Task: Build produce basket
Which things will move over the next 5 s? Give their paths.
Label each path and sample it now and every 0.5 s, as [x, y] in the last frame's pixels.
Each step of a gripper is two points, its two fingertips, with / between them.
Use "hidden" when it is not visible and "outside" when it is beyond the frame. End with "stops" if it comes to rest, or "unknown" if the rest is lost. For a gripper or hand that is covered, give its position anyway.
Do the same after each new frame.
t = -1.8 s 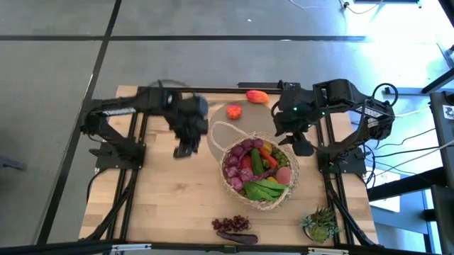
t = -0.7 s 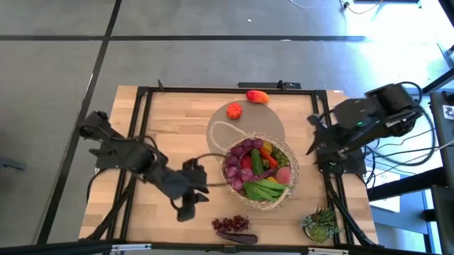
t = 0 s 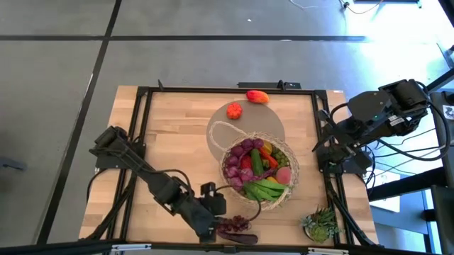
dark red grape bunch: [231, 225] [231, 225] [231, 225] [231, 225] [231, 225] [232, 224] [233, 224] [233, 221] [228, 214] [227, 209] [229, 199]
robot's left gripper: [225, 214]/[226, 220] [225, 218]/[226, 224] [228, 215]/[230, 221] [230, 215]/[234, 227] [230, 219]/[234, 232] [229, 218]/[232, 231] [225, 215]/[228, 227] [224, 216]/[227, 221] [222, 211]/[223, 212] [219, 212]/[219, 212] [221, 191]/[221, 191]

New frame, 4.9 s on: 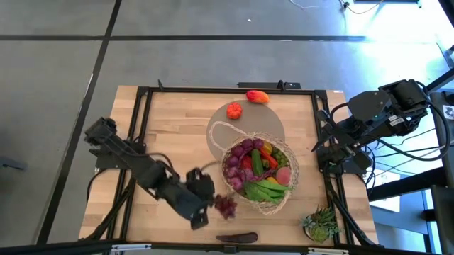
dark red grape bunch: [225, 206] [247, 169] [262, 158] [263, 157] [258, 151] stops
robot's left gripper: [216, 201]/[216, 202] [247, 156]/[247, 156] [260, 154]/[260, 154] [262, 151]/[262, 153] [261, 145]/[263, 151] [267, 146]/[268, 153] [245, 174]/[244, 181] [216, 211]/[215, 219] [223, 232]/[222, 240] [219, 234]/[217, 241] [224, 236]/[223, 243]
robot's right gripper: [319, 161]/[312, 153] [319, 161]/[312, 153] [319, 161]/[312, 153] [319, 161]/[312, 153] [319, 161]/[312, 153] [319, 161]/[312, 153] [312, 164]/[306, 156] [295, 179]/[289, 171] [290, 190]/[285, 181] stops

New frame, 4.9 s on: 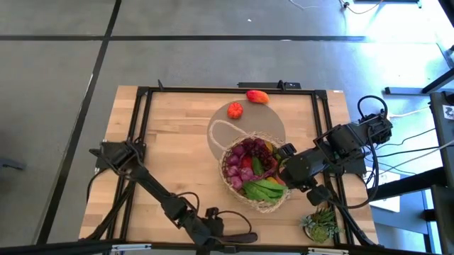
dark purple eggplant: [238, 238] [238, 238] [238, 239] [240, 234] [240, 238] [236, 233] [239, 221] [253, 190] [268, 168] [261, 163] [258, 154]
robot's left gripper: [223, 238]/[222, 245] [224, 235]/[223, 242] [223, 233]/[221, 240] [223, 235]/[222, 236] [224, 243]/[224, 243] [217, 235]/[217, 235] [216, 227]/[216, 227] [230, 190]/[230, 190] [248, 172]/[248, 172] [239, 160]/[239, 160] [239, 154]/[239, 155]
robot's right gripper: [289, 189]/[284, 180] [289, 189]/[284, 180] [289, 189]/[284, 180] [289, 189]/[284, 181] [289, 189]/[284, 181] [289, 189]/[284, 180] [290, 180]/[284, 172] [288, 149]/[286, 140] stops

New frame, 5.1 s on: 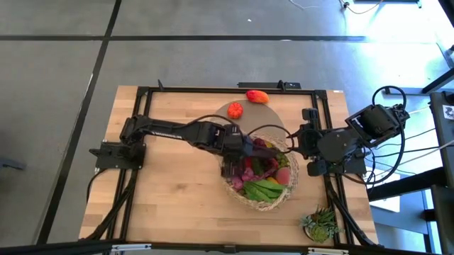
dark purple eggplant: [258, 152] [255, 163] stops
robot's left gripper: [240, 152]/[240, 154] [244, 146]/[244, 152] [239, 129]/[241, 135] [213, 93]/[217, 97] [214, 85]/[217, 87] [221, 96]/[224, 97] [221, 98]/[224, 100] [220, 98]/[223, 100] [218, 98]/[222, 100] [212, 92]/[223, 99] [222, 92]/[232, 103]
robot's right gripper: [288, 148]/[287, 139] [288, 148]/[287, 138] [282, 124]/[284, 115] [276, 103]/[279, 96] [271, 95]/[274, 89] [265, 93]/[269, 89] [259, 91]/[262, 87] [254, 86]/[257, 82] stops

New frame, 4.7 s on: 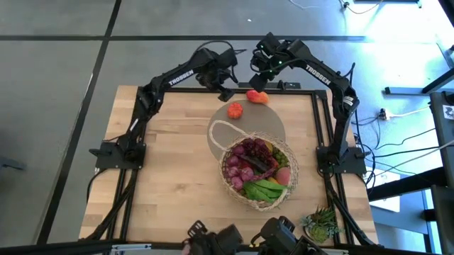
ribbed red-orange tomato: [235, 110] [235, 110] [235, 111] [236, 111] [237, 112] [232, 110] [227, 106] [222, 99] [219, 106] [206, 102] [192, 104]
robot's left gripper: [212, 91]/[224, 100] [225, 99]/[233, 109] [234, 102]/[239, 113] [236, 104]/[240, 116] [235, 107]/[239, 117] [233, 108]/[236, 117] [228, 102]/[232, 112] [222, 94]/[228, 104] [217, 82]/[223, 93] [209, 84]/[216, 96] [204, 89]/[211, 99]

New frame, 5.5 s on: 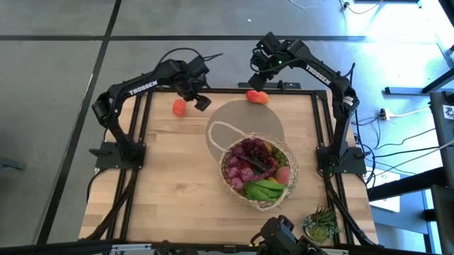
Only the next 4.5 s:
ribbed red-orange tomato: [179, 108] [186, 110] [192, 111] [192, 112] [193, 112] [193, 112] [193, 112] [193, 112] [195, 107] [197, 103]
robot's left gripper: [194, 100]/[204, 107] [187, 101]/[199, 109] [189, 104]/[201, 114] [189, 102]/[199, 114] [189, 105]/[198, 117] [191, 110]/[199, 120] [191, 111]/[199, 120] [191, 112]/[198, 121] [186, 108]/[194, 117] [191, 105]/[198, 115]

